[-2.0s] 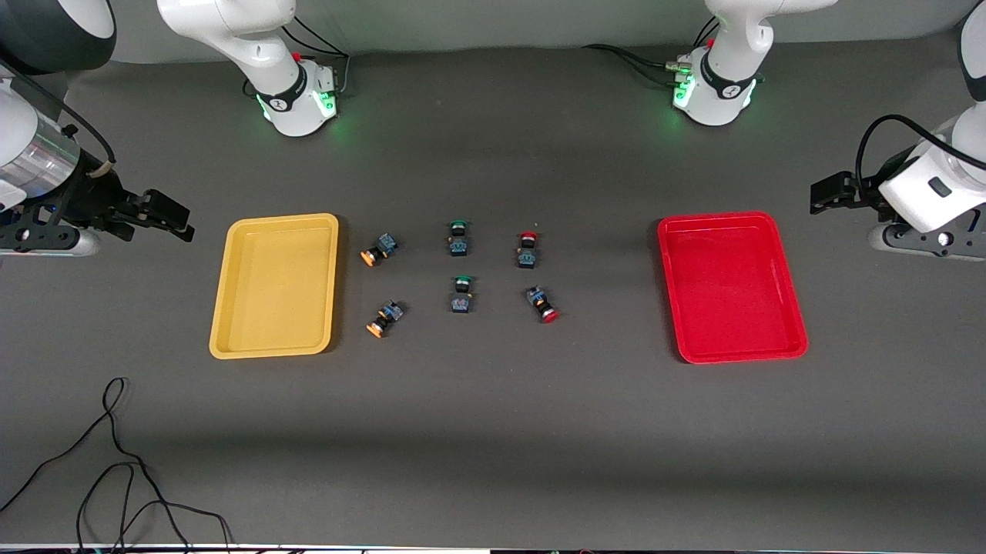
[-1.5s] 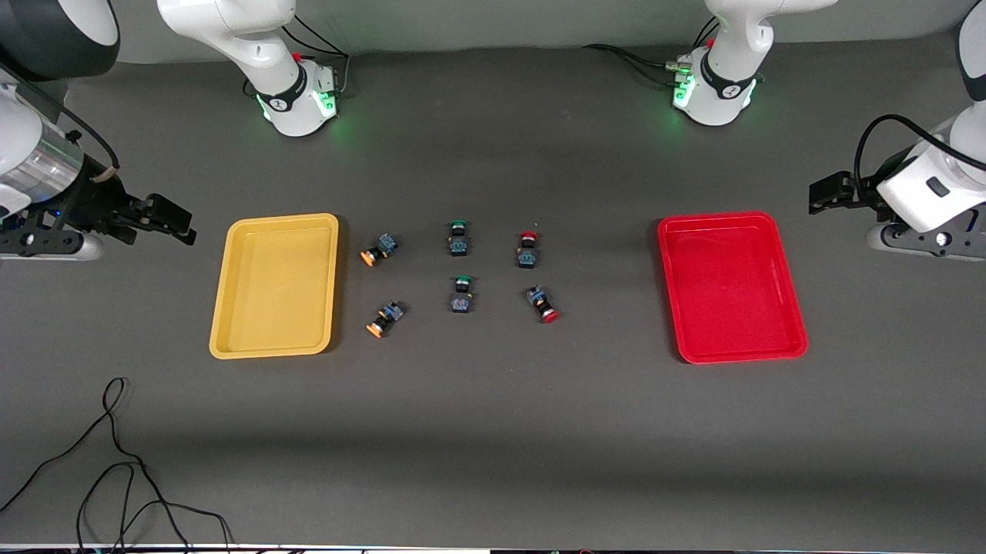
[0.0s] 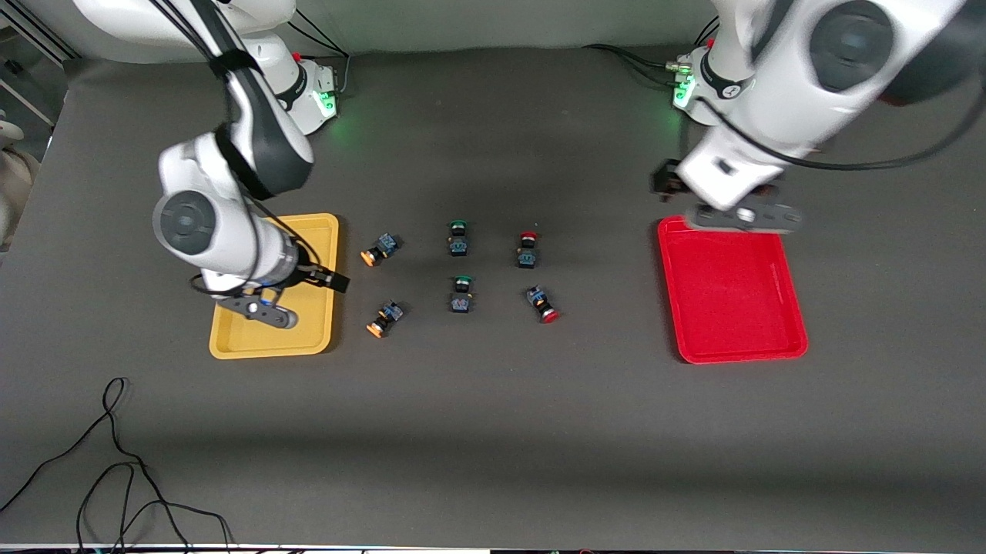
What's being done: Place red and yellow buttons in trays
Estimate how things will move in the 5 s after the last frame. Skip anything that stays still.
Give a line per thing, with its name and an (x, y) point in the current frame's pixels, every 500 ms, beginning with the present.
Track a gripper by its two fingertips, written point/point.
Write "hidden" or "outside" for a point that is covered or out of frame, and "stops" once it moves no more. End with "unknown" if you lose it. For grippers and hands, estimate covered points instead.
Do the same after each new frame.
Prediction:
yellow push button: (379, 249) (379, 249) (379, 249) (379, 249) (328, 252) (277, 254) (272, 254) (279, 258) (282, 257) (282, 257) hidden
red push button: (527, 249) (527, 249) (527, 249) (527, 249) hidden hidden hidden hidden (707, 289) hidden hidden
robot's left gripper: (661, 197)/(720, 198) (533, 182)/(586, 182) (505, 214)/(548, 215) (509, 240)/(548, 240) (514, 250)/(550, 250) (524, 257)/(540, 256) (586, 276)/(604, 273) (707, 275)/(725, 271) (695, 290)/(716, 286) (705, 287)/(749, 279) (642, 286)/(686, 273)
robot's right gripper: (301, 269)/(343, 285) (346, 247)/(378, 268) (370, 232)/(399, 254) (376, 234)/(396, 249) (372, 239)/(386, 249) (268, 237)/(283, 248) (275, 245)/(287, 254) (279, 244)/(296, 258) (255, 250)/(285, 274) (272, 273)/(304, 302) (332, 306)/(358, 338)

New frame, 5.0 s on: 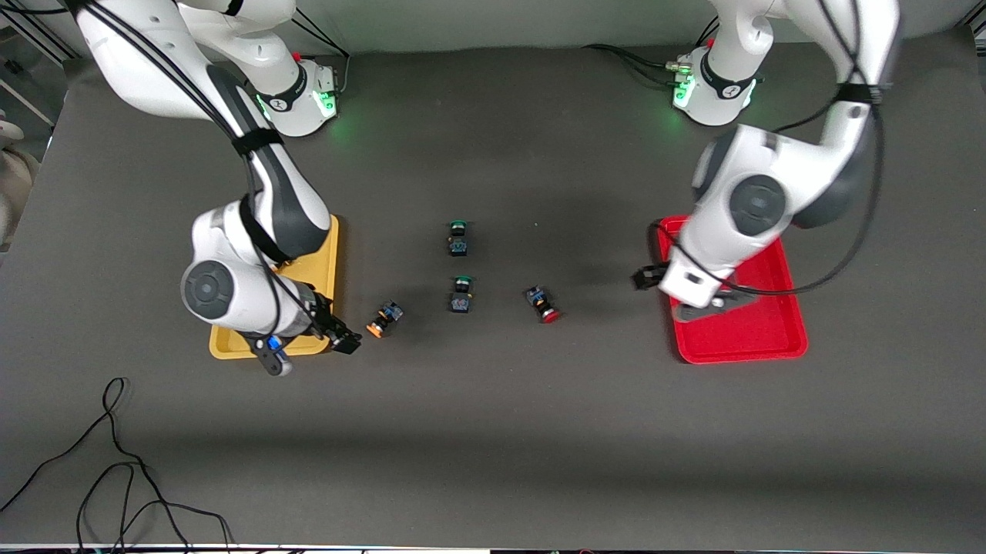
yellow push button: (385, 319) (385, 319) (385, 319) (373, 320) (319, 315) (270, 312) (274, 315) stops
red push button: (541, 305) (541, 305) hidden hidden hidden (728, 292) (743, 291) (753, 291) stops
robot's left gripper: (646, 286)/(690, 273) (530, 288)/(570, 271) (521, 304)/(554, 286) (532, 302)/(544, 295) (600, 312)/(614, 305) (741, 283)/(757, 281) (748, 284)/(762, 284) (750, 281)/(792, 283) (805, 246)/(860, 247) (828, 220)/(890, 223) (822, 215)/(886, 220)
robot's right gripper: (330, 305)/(357, 338) (359, 312)/(382, 344) (377, 293)/(402, 322) (385, 304)/(394, 314) (314, 293)/(325, 303) (287, 294)/(296, 303) (278, 296)/(288, 304) (281, 303)/(291, 311) (265, 300)/(292, 321) (199, 276)/(239, 291) (129, 221)/(182, 218)

